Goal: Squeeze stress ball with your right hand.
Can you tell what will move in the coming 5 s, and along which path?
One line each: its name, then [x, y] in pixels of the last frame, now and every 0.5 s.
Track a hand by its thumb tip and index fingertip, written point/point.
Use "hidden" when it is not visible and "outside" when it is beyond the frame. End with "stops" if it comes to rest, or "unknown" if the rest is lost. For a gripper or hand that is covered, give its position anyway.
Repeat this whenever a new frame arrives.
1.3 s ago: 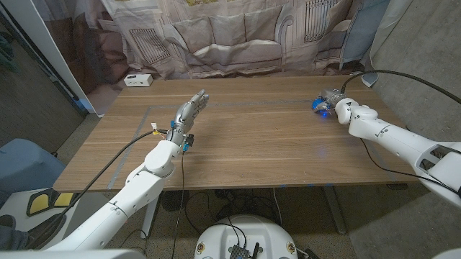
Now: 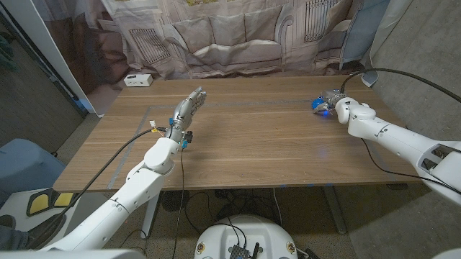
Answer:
right hand: [313, 111]/[320, 97] [312, 109]/[318, 96] [311, 105]/[317, 91] [310, 100]/[318, 84] [307, 93]/[318, 79] [307, 89]/[318, 78] [307, 86]/[318, 78] [309, 84]/[317, 79] [312, 85]/[314, 83] [314, 85]/[311, 86] [316, 85]/[310, 89]

